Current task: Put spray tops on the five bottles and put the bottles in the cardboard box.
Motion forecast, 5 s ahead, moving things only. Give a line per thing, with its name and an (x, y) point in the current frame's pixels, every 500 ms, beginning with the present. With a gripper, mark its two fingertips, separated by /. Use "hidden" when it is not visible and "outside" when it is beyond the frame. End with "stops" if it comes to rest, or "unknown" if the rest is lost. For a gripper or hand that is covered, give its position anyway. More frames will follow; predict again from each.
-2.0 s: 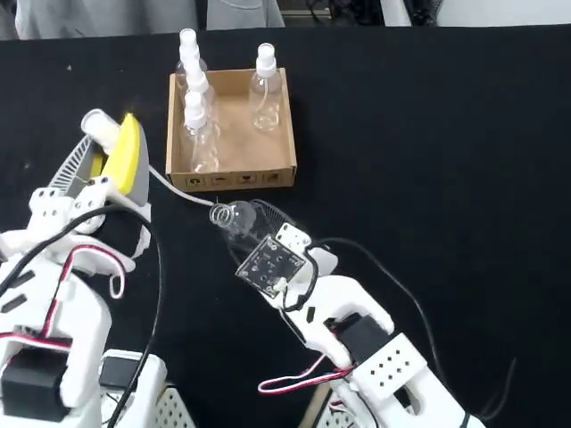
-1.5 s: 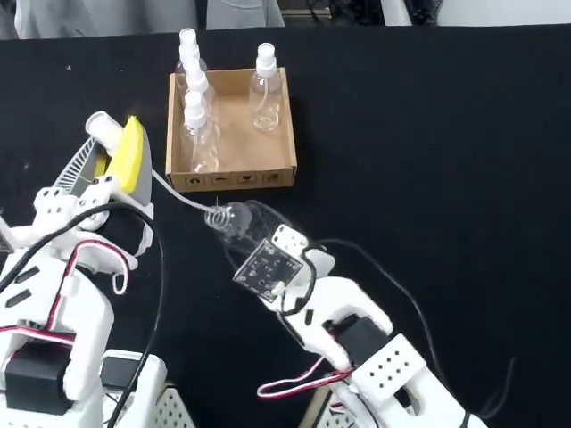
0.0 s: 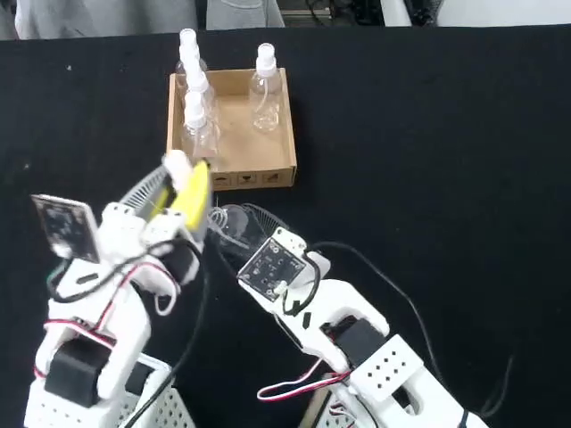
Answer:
clear plastic bottle: (246, 234) (246, 234) (246, 234) (246, 234) (247, 233) (250, 232) (251, 232) (252, 231) (252, 231) (253, 229) (269, 213)
white spray top with tube: (186, 180) (207, 195) (210, 217) (208, 216) (210, 213) (216, 209) (223, 208) (229, 212) (235, 215) (242, 222) (260, 205)
left gripper: (173, 161)/(204, 160) (196, 177)/(228, 180) (202, 175)/(240, 185) (191, 174)/(235, 182) (161, 169)/(206, 170) (120, 163)/(167, 155) (110, 165)/(155, 153) (142, 178)/(186, 172) (175, 191)/(218, 191) (187, 194)/(229, 198) (144, 188)/(185, 185)
right gripper: (217, 240)/(245, 204) (217, 240)/(245, 204) (217, 240)/(245, 204) (217, 240)/(245, 204) (218, 238)/(248, 203) (219, 236)/(252, 201) (220, 235)/(254, 200) (221, 235)/(255, 200) (221, 235)/(255, 200) (222, 235)/(255, 200) (238, 212)/(273, 182)

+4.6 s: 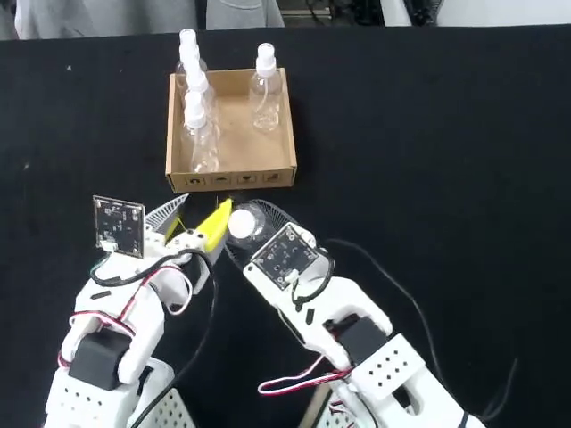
clear plastic bottle: (253, 228) (273, 209) (286, 198) (294, 188) (302, 178) (294, 149) (276, 123) (267, 114) (263, 117) (261, 128) (264, 131)
white spray top with tube: (244, 224) (264, 201) (285, 184) (293, 172) (302, 161) (292, 125) (271, 90) (262, 78) (263, 82) (260, 98) (264, 101)
left gripper: (188, 194)/(230, 199) (133, 186)/(174, 181) (112, 215)/(150, 202) (119, 228)/(154, 218) (125, 242)/(159, 233) (134, 261)/(163, 255) (140, 271)/(165, 267) stops
right gripper: (222, 235)/(255, 200) (242, 206)/(277, 177) (257, 192)/(299, 169) (264, 180)/(308, 158) (271, 169)/(317, 147) (264, 143)/(309, 122) (252, 121)/(292, 102) (243, 109)/(284, 95) (237, 107)/(281, 98) (236, 118)/(279, 111) (242, 122)/(284, 114)

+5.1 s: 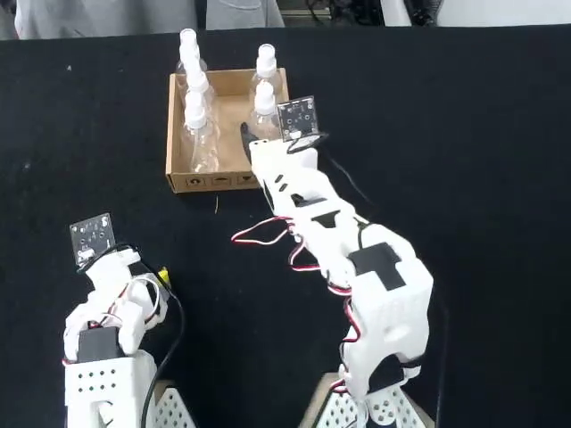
clear plastic bottle: (265, 132) (265, 132) (267, 132) (267, 133) (255, 136) (247, 138) stops
white spray top with tube: (265, 102) (266, 102) (273, 102) (282, 104) (278, 92) (273, 82) (272, 83) (272, 83) (272, 83) hidden hidden
clear bottle with spray top: (266, 90) (267, 90) (267, 90) (267, 90) (249, 76) (233, 69) (227, 76) stops
right gripper: (244, 123)/(285, 115) (246, 122)/(290, 117) (248, 123)/(294, 118) (252, 131)/(297, 124) (257, 137)/(302, 130) (261, 143)/(305, 134) (258, 152)/(298, 139) (256, 146)/(293, 134) (255, 131)/(291, 120) (251, 123)/(288, 112) (247, 117)/(283, 106)

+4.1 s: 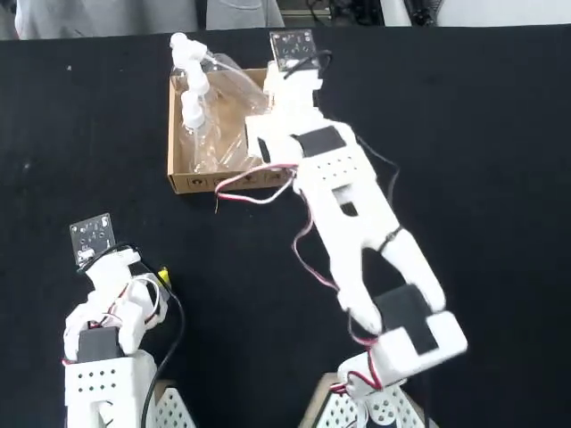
clear plastic bottle: (249, 139) (249, 139) (249, 139) (249, 139) (249, 139) (258, 137) (258, 139) (258, 139) (265, 133) (267, 128) (268, 114)
white spray top with tube: (272, 83) hidden hidden hidden hidden (272, 79) hidden hidden (279, 71) (278, 70) (278, 64)
clear bottle with spray top: (227, 76) (226, 75) (226, 75) (225, 73) (220, 67) (217, 65) (240, 45) hidden hidden hidden hidden
clear bottle with spray top: (188, 79) (188, 79) (188, 79) (187, 80) (184, 82) (183, 82) (196, 78) (198, 77) stops
right gripper: (254, 128)/(291, 117) (250, 122)/(287, 111) (247, 116)/(283, 105) (243, 111)/(278, 100) (246, 109)/(276, 99) (259, 99)/(281, 92) (263, 95)/(282, 89) (263, 92)/(282, 88) (270, 87)/(289, 84) (270, 83)/(289, 80) (269, 73)/(289, 71)

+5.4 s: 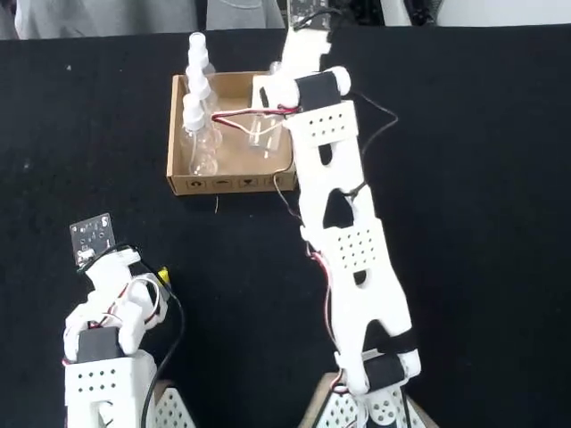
clear plastic bottle: (267, 119) (267, 127) (266, 134) (261, 132) stops
white spray top with tube: (277, 71) hidden hidden hidden hidden hidden hidden (290, 50) stops
right gripper: (267, 78)/(286, 77) (264, 88)/(286, 86) (262, 96)/(287, 93) (262, 96)/(292, 93) (261, 91)/(295, 88) (265, 81)/(301, 78) (276, 83)/(315, 78) (291, 95)/(334, 87) (304, 135)/(349, 126) (316, 164)/(360, 156) (326, 176)/(366, 172)

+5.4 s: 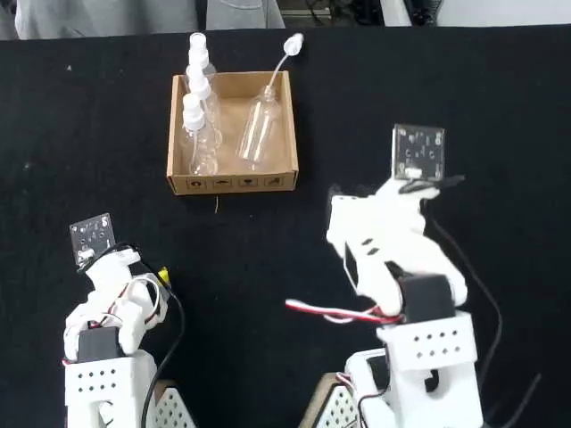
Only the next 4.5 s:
right gripper: (335, 185)/(371, 185) (345, 201)/(376, 202) (349, 217)/(377, 218) (345, 229)/(373, 229) (347, 254)/(369, 252) (351, 282)/(367, 280) (352, 287)/(366, 284) stops

